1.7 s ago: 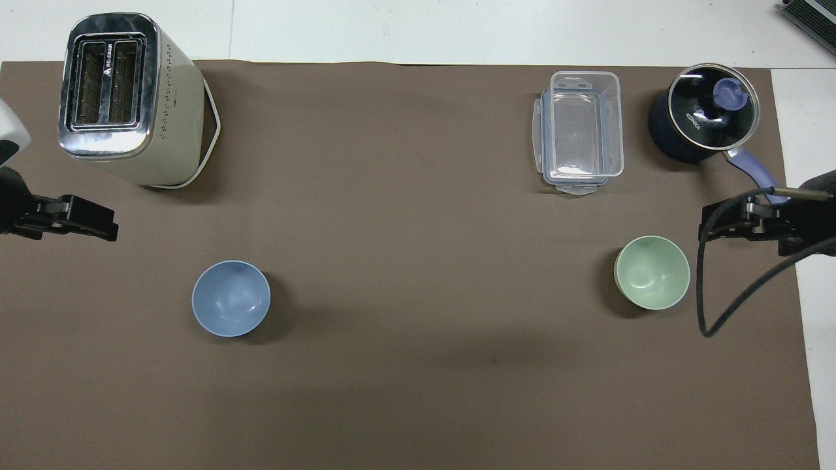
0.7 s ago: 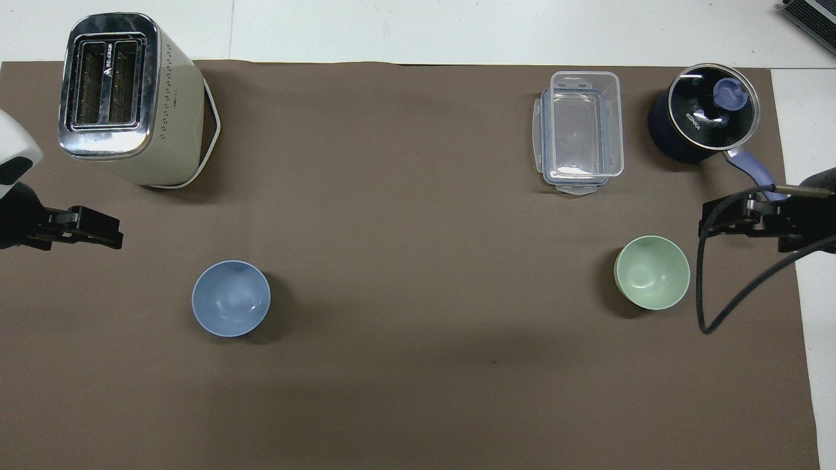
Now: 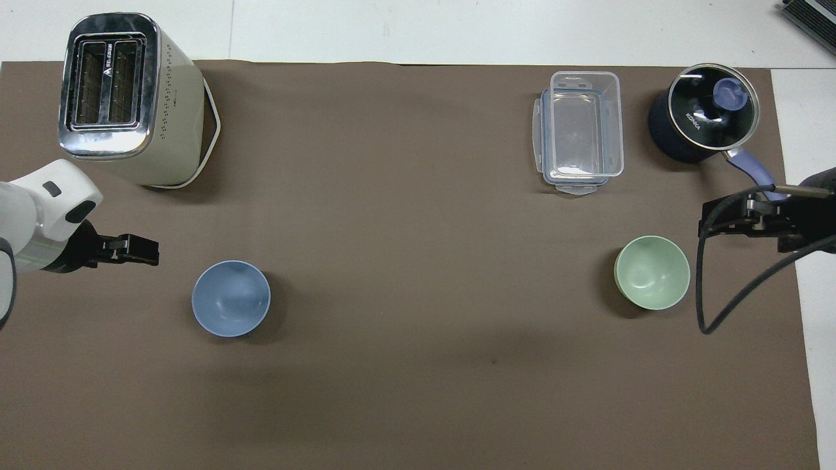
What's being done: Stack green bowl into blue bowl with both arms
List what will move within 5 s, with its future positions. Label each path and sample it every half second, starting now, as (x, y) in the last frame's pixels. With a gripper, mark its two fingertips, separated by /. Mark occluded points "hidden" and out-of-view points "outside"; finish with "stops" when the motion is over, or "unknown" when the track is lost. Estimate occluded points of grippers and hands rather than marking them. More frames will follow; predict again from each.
blue bowl: (231, 298) (231, 298) (231, 298) (233, 296) (233, 286) (207, 269) (196, 258) (224, 257) (317, 278) (386, 309) (413, 331)
robot's left gripper: (152, 256)/(95, 259) (188, 270)/(136, 271) (223, 291)/(175, 290) (217, 295)/(202, 295) (203, 285)/(200, 285) (176, 268)/(172, 268) (155, 257)/(151, 257) (190, 257)/(186, 258) (290, 271)/(286, 271) (356, 306)/(352, 306) (388, 329)/(385, 329)

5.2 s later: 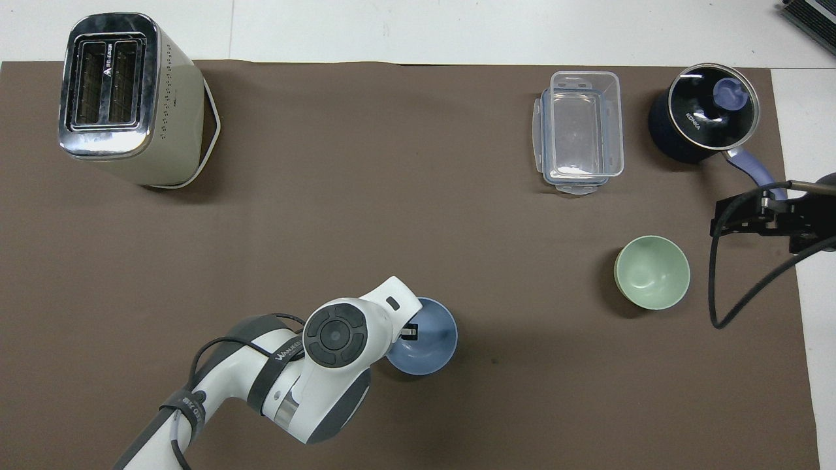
blue bowl: (419, 336) (405, 323) stops
green bowl: (652, 273) (652, 273) (652, 273) (652, 273) (652, 273) (652, 273) (648, 272) (635, 272) (571, 281) (477, 302) (420, 314)
robot's left gripper: (395, 327)/(376, 327) (364, 271)/(315, 279) (286, 230)/(237, 237) (180, 218)/(127, 221) (122, 208)/(56, 208) (108, 208)/(39, 209) stops
robot's right gripper: (792, 243)/(717, 228) (792, 243)/(717, 228) (783, 243)/(713, 234) (736, 258)/(682, 256) (716, 274)/(669, 272) (702, 273)/(663, 272) (683, 272)/(676, 272) (673, 271)/(671, 271) (611, 278)/(609, 278) (509, 302)/(507, 302) (452, 318)/(450, 318)

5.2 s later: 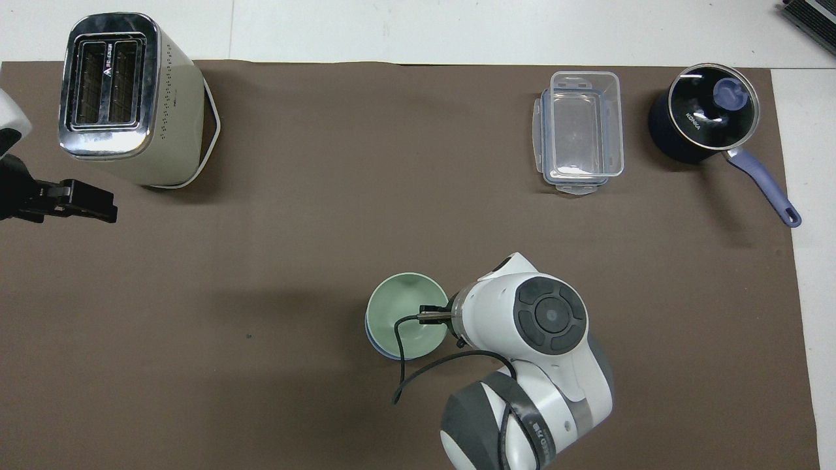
robot's right gripper: (449, 315)/(447, 315) (443, 318)/(441, 318) (442, 317)/(440, 317) (448, 317)/(434, 317) (449, 309)/(427, 309) (539, 271)/(488, 261) (697, 227)/(640, 211) (810, 222)/(735, 204) (810, 206)/(733, 191) (802, 221)/(726, 208) (800, 230)/(724, 218)

